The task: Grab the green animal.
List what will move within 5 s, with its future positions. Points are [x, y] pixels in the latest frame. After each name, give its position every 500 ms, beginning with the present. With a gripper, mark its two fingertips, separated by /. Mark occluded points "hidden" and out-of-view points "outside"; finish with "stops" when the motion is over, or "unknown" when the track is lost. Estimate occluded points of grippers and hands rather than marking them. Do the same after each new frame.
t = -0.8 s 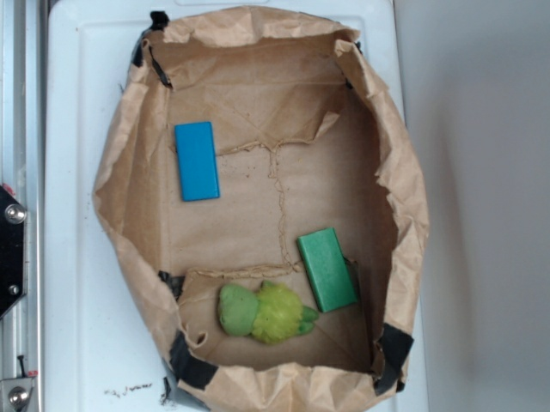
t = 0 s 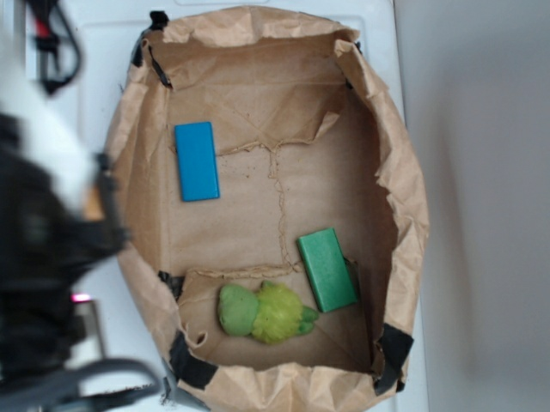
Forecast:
green plush animal: [266, 312] [266, 312] [266, 312] hidden hidden hidden hidden hidden hidden hidden [269, 261]
black robot gripper: outside outside [266, 178]/[269, 287] [260, 214]/[263, 314] [253, 250]/[256, 341] [259, 270]/[258, 347] [260, 284]/[259, 337] [267, 289]/[265, 333] [274, 294]/[272, 328] [275, 296]/[273, 326] [278, 262]/[278, 294]

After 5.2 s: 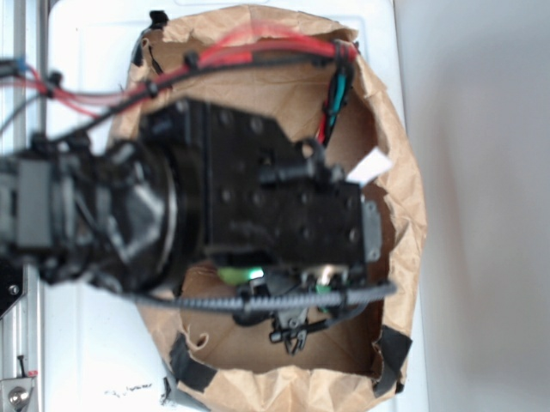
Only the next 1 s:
green plush animal: [269, 261] [264, 229] [246, 210]
black robot gripper: [280, 245]/[280, 278] [274, 209]/[276, 247] [257, 188]/[260, 230]

